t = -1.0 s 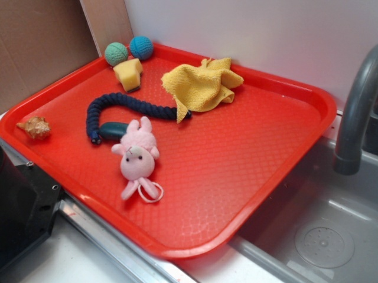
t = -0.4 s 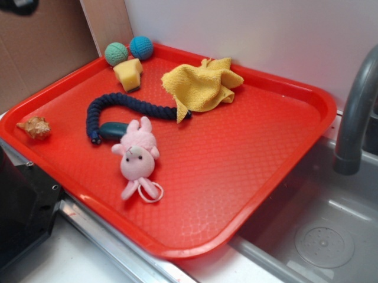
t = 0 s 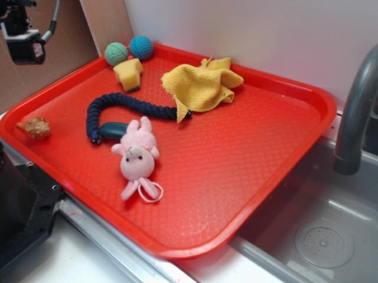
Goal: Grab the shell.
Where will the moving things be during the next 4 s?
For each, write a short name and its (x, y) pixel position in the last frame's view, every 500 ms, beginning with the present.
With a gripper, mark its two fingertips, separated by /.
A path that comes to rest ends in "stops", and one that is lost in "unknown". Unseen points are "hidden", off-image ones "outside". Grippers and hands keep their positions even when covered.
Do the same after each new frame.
brown spiral seashell: (36, 128) (36, 128) (36, 128) (37, 127) (41, 123) (56, 116) (60, 113) hidden hidden
dark green oblong toy: (123, 131) (123, 131) (123, 131) (123, 131) (123, 131) (129, 130) (133, 130) stops
robot's right gripper: outside/(30, 63) outside/(44, 102) (19, 119)/(65, 117) (17, 132)/(64, 132) (27, 130)/(69, 131) (49, 121)/(82, 124) (52, 118)/(82, 124) (55, 80)/(78, 93) outside/(92, 11)

